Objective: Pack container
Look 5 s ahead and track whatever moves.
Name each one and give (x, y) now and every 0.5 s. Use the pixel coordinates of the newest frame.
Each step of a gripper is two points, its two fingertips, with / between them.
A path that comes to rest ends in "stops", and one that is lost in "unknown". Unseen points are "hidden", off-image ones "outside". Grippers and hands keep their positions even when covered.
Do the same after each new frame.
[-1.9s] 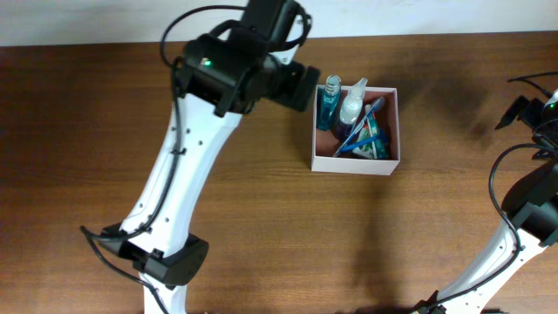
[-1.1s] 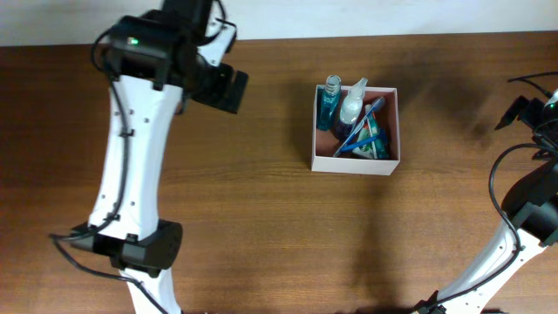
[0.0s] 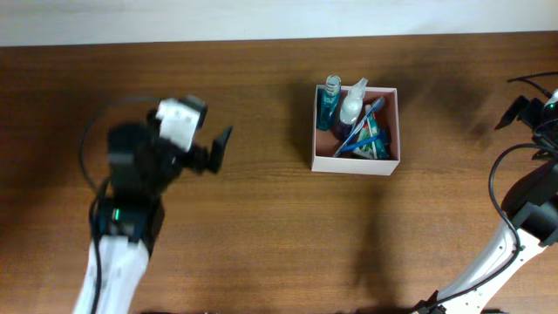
robot's left gripper: (184, 109)/(227, 130) (155, 161)/(205, 176) (132, 183)/(182, 184) (132, 191)/(180, 189) (145, 199)/(191, 199) (148, 199)/(194, 201) stops
robot's right gripper: (497, 129)/(530, 155) (497, 129)/(530, 155) (497, 128)/(530, 155) (497, 128)/(530, 155) (497, 129)/(530, 155) (497, 129)/(530, 155) (497, 129)/(530, 155) (497, 129)/(530, 155) (497, 129)/(530, 155) (491, 108)/(528, 132) (463, 68)/(519, 81)

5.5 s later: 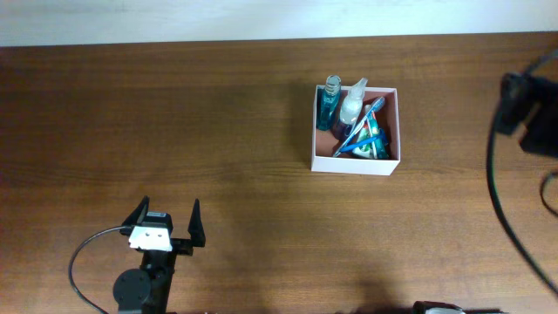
robot's right gripper: (508, 74)/outside (513, 84)/outside (464, 145)/(532, 141) (426, 186)/(483, 179) (409, 183)/(460, 179) (404, 182)/(453, 178) (398, 187)/(444, 183) (394, 192)/(437, 190) stops

